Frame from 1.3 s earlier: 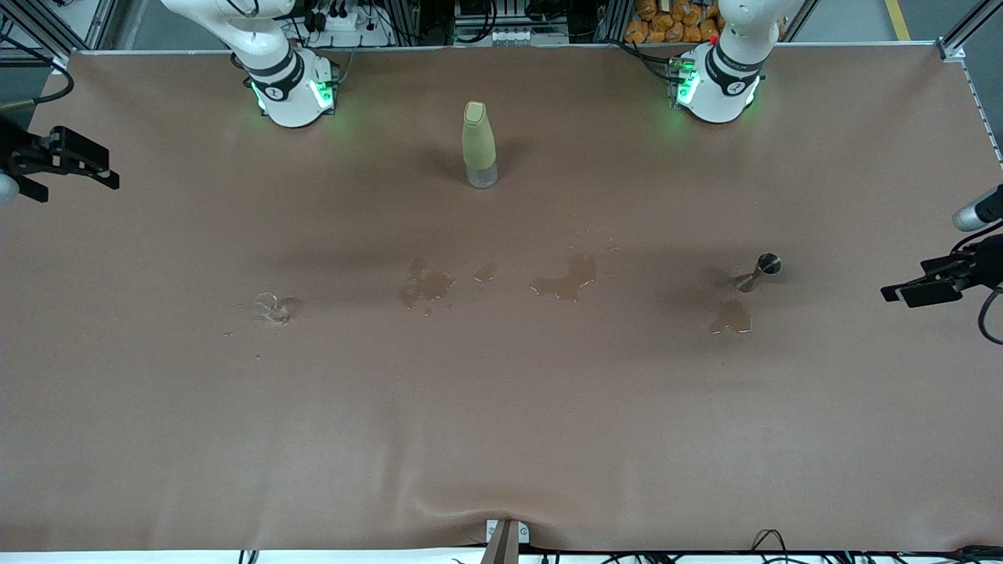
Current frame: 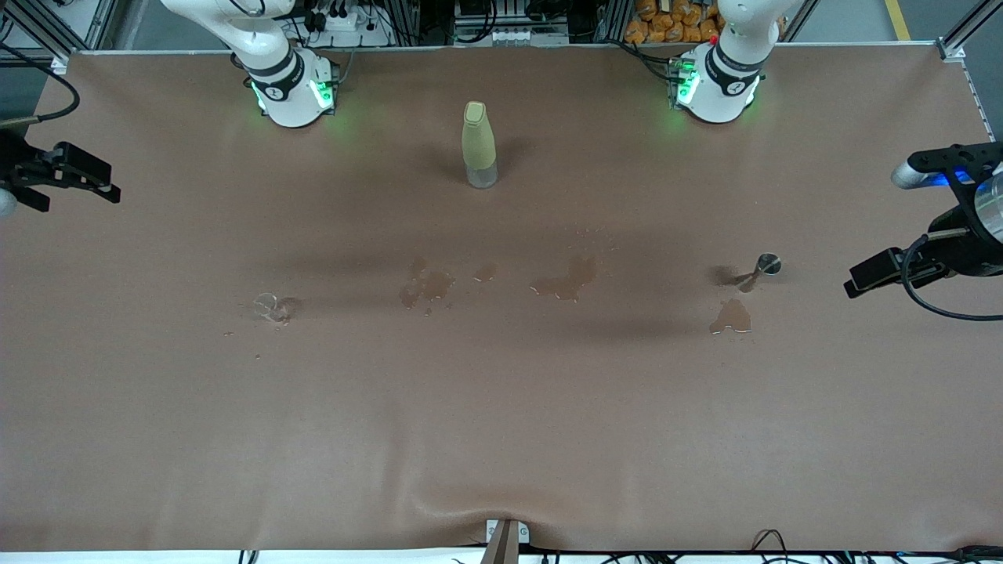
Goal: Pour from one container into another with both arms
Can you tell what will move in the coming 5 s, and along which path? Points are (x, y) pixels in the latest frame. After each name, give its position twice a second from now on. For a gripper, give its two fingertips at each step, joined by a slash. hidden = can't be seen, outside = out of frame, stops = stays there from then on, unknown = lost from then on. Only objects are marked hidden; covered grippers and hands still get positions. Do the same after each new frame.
robot's left gripper: (909, 282)/(851, 291) (916, 283)/(860, 296) (932, 279)/(884, 306) (938, 273)/(917, 323) (932, 269)/(951, 330) (911, 273)/(969, 324) (900, 274)/(970, 310) (892, 272)/(964, 291) (907, 279)/(970, 271) (912, 281)/(972, 267) (897, 283)/(958, 271)

